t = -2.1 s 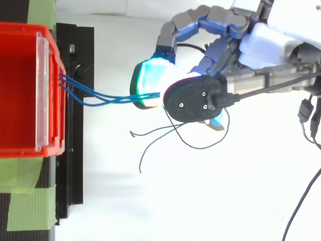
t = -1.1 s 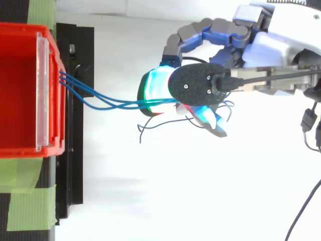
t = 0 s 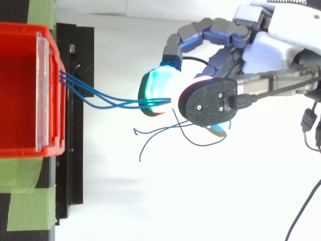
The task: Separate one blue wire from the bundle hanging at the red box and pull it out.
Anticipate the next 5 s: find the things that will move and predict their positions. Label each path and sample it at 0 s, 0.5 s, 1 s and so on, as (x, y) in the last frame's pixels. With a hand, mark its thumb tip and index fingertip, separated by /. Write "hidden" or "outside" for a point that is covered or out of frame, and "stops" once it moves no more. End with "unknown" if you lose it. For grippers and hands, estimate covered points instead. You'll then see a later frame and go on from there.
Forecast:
blue wire: (154, 104) (154, 104) (154, 107) (153, 109) (153, 110) (153, 114) (153, 115) (154, 115) (152, 110) (150, 103) (149, 98)
bundle of blue wires: (147, 107) (146, 107) (146, 107) (145, 107) (145, 107) (143, 108) (145, 114) (145, 114) (144, 108) (143, 100) (142, 95)
robot hand: (176, 106)/(153, 111) (169, 107)/(153, 111) (169, 103)/(152, 111) (169, 99)/(152, 111) (168, 104)/(151, 111) (168, 114)/(151, 110) (170, 125)/(150, 110) (168, 106)/(151, 111) (167, 106)/(153, 103) (164, 104)/(154, 93) (162, 116)/(153, 90)

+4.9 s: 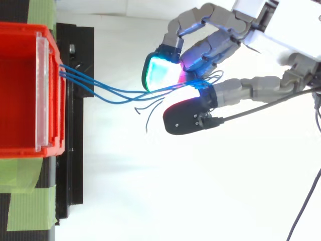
blue wire: (149, 98) (147, 99) (147, 98) (148, 97) (149, 96) (150, 95) (149, 100) (148, 105) (148, 104) (149, 102) (149, 101)
robot hand: (163, 115)/(154, 90) (159, 118)/(149, 92) (156, 110)/(144, 94) (155, 104)/(143, 94) (155, 99)/(142, 94) (154, 93)/(141, 94) (155, 102)/(141, 94) (156, 110)/(141, 94) (157, 109)/(142, 94) (157, 105)/(142, 93) (157, 100)/(143, 93)

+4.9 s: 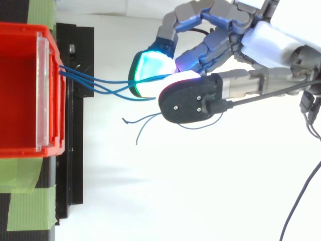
robot hand: (158, 102)/(143, 93) (156, 92)/(143, 93) (154, 95)/(142, 93) (156, 108)/(141, 93) (157, 101)/(141, 93) (155, 96)/(141, 93) (157, 104)/(141, 92) (155, 84)/(140, 92) (155, 85)/(141, 91) (159, 92)/(141, 91) (156, 93)/(140, 91)

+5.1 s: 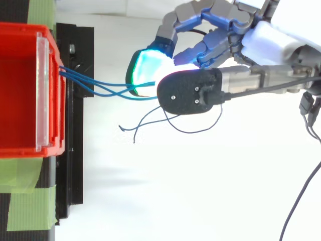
blue wire: (149, 101) (149, 105) (149, 112) (148, 114) (149, 114) (150, 113) (150, 112) (150, 113) (152, 114) (153, 115) (154, 118)
bundle of blue wires: (141, 92) (139, 96) (139, 96) (138, 97) (141, 99) (142, 99) (143, 99) (142, 99) (144, 101) (145, 101) (147, 101)
robot hand: (155, 93)/(140, 91) (157, 107)/(139, 91) (159, 103)/(139, 91) (160, 102)/(139, 91) (161, 104)/(139, 91) (162, 99)/(141, 92) (168, 115)/(145, 94) (166, 115)/(145, 93) (163, 110)/(144, 94) (160, 103)/(143, 94) (159, 97)/(142, 94)

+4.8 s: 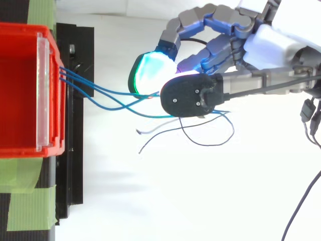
blue wire: (154, 117) (155, 119) (151, 120) (151, 121) (152, 121) stops
robot hand: (159, 98)/(142, 94) (159, 95)/(142, 94) (170, 61)/(143, 97) (171, 115)/(144, 98) (169, 123)/(144, 97) (164, 117)/(144, 97) (162, 113)/(144, 97) (162, 102)/(141, 95) (162, 97)/(140, 94) (171, 49)/(141, 93) (169, 37)/(140, 92)

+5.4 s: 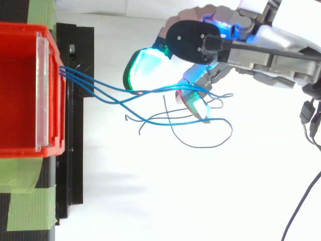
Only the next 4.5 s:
blue wire: (153, 123) (155, 122) (156, 122) (152, 123) (147, 124) (132, 125) (116, 122) (113, 121) (111, 120) (109, 119)
robot hand: (166, 37)/(137, 90) (172, 24)/(140, 90) (190, 15)/(144, 91) (178, 64)/(145, 94) (167, 102)/(145, 96) (162, 100)/(143, 96) (160, 99)/(143, 96) (163, 97)/(143, 96) (165, 96)/(143, 96) (167, 94)/(143, 96)

